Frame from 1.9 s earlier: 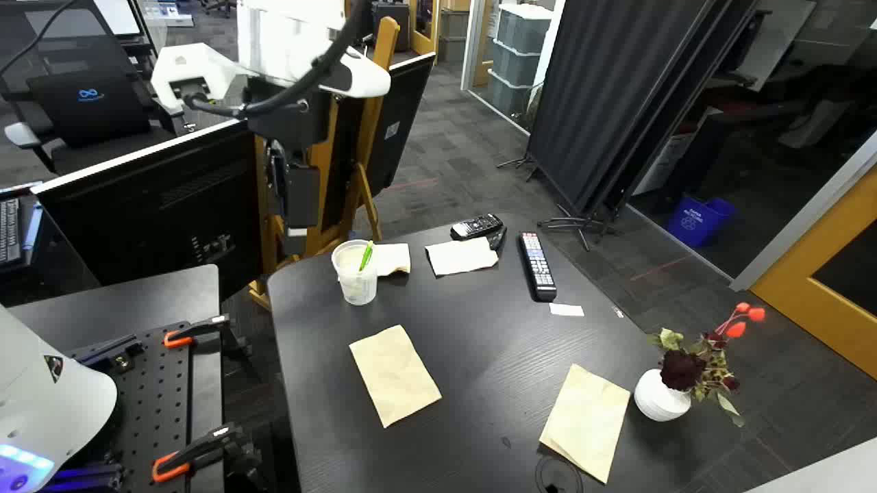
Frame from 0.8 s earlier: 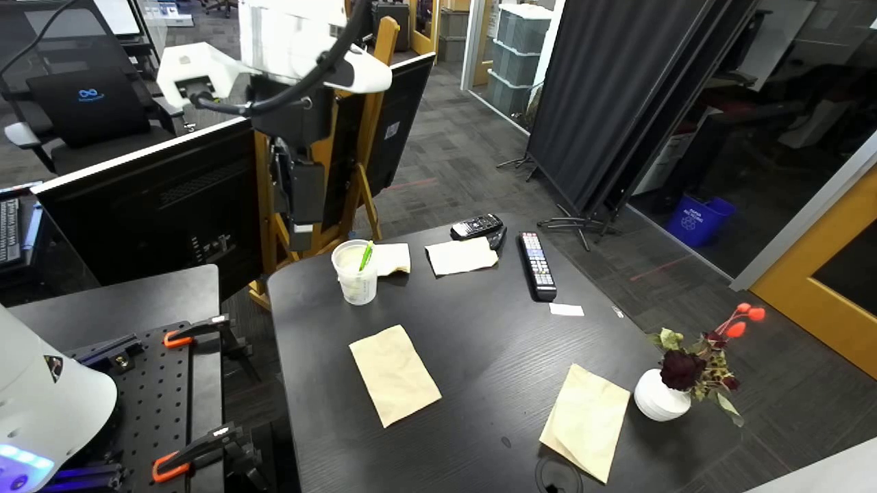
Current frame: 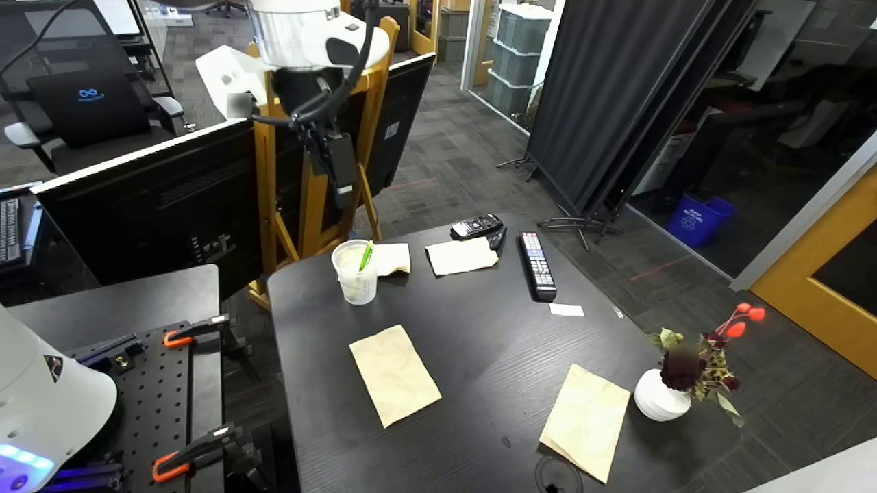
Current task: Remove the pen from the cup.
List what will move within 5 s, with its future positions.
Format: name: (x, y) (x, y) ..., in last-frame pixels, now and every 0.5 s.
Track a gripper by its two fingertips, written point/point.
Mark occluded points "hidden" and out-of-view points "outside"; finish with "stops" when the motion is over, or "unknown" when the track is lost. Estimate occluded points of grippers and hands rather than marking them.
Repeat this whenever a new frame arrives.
gripper: (347, 203)/(324, 174) (320, 197)/(298, 166) (310, 199)/(288, 169) (310, 204)/(289, 174) (328, 213)/(304, 185) (345, 228)/(321, 201) (346, 230)/(321, 203) (347, 237)/(323, 211) (349, 249)/(327, 227) (359, 256)/(339, 239) (368, 255)/(354, 244)

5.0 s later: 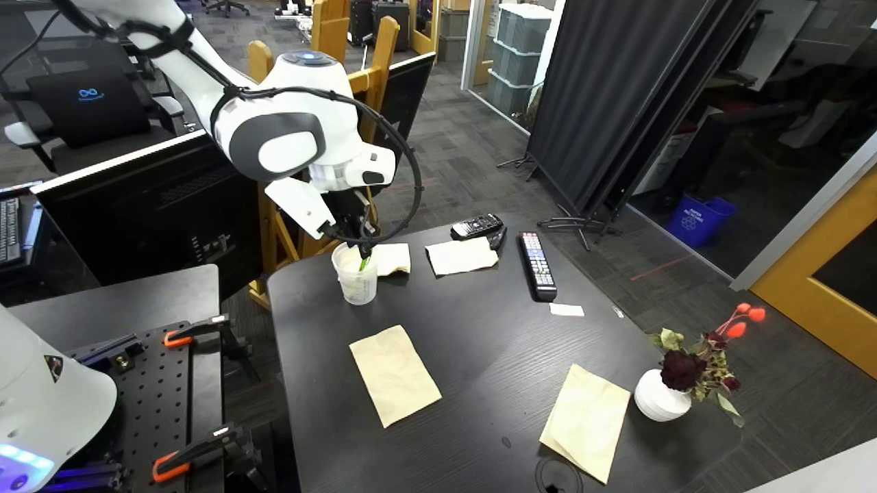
green pen: (362, 266) (362, 266) (362, 266) (362, 267) (365, 257) (369, 244) (374, 230) (388, 217) (401, 260) (424, 293) (440, 310)
gripper: (368, 255)/(354, 244) (368, 258)/(357, 249) (371, 260)/(360, 252) (372, 265)/(362, 258) (372, 263)/(368, 259) (377, 244)/(372, 241) (384, 209)/(379, 206) (399, 191)/(394, 188) (413, 238)/(408, 233) (436, 278)/(431, 273) (457, 294)/(452, 290)

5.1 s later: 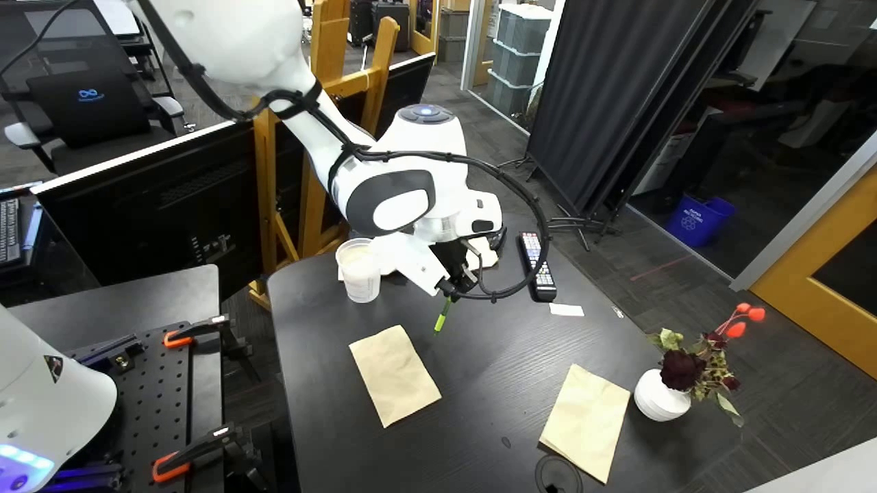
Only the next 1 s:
green pen: (444, 314) (434, 322) (422, 318)

